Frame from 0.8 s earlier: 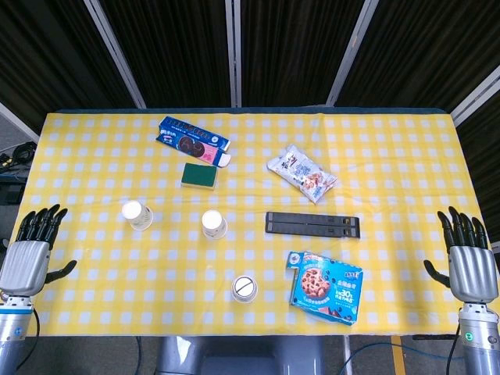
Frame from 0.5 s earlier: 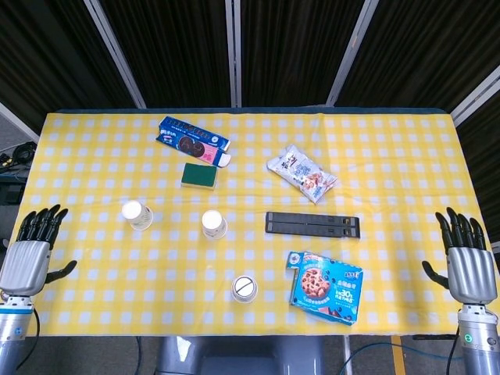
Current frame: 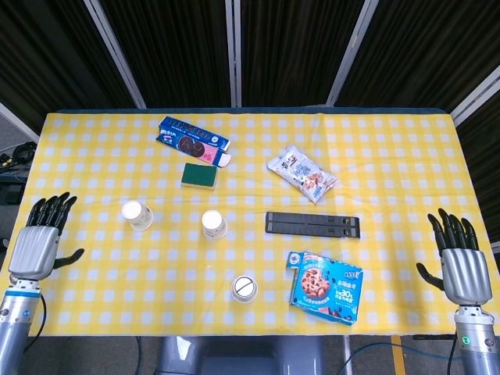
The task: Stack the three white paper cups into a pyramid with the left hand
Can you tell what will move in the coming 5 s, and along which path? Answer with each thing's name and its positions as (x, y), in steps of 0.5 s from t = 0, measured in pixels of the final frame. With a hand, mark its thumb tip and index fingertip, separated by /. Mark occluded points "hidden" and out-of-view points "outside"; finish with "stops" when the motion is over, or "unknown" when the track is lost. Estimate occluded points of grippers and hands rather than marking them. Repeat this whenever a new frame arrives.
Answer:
white paper cup: (137, 215) (137, 215) (137, 215) (138, 216) (141, 217) (170, 220) (189, 221) stops
left hand: (83, 250)/(76, 197) (112, 230)/(119, 192) (129, 224)/(140, 193) (132, 224)/(140, 200) (136, 225)/(142, 206) (164, 228)/(171, 210) (184, 230)/(196, 207) (192, 235)/(209, 200) (200, 251)/(226, 210) (215, 276)/(251, 243) (226, 291)/(264, 265)
right hand: (418, 264)/(429, 215) (416, 265)/(426, 216) (416, 264)/(427, 215) (415, 265)/(426, 215) (414, 265)/(425, 216) (415, 265)/(426, 216) (416, 265)/(428, 215) (417, 265)/(429, 215) (418, 265)/(432, 215) (421, 265)/(437, 214) (425, 264)/(442, 213)

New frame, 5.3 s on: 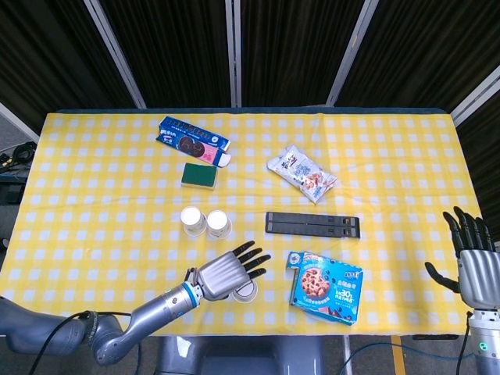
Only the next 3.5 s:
white paper cup with black line: (245, 289) (239, 287) (225, 259) (207, 222) (201, 210) stops
left hand: (229, 295)/(265, 271) (227, 291)/(254, 271) (213, 265)/(236, 243) (196, 231)/(213, 208) (191, 218)/(205, 195) (195, 220)/(209, 197) (195, 223)/(217, 183) (163, 223)/(178, 170)

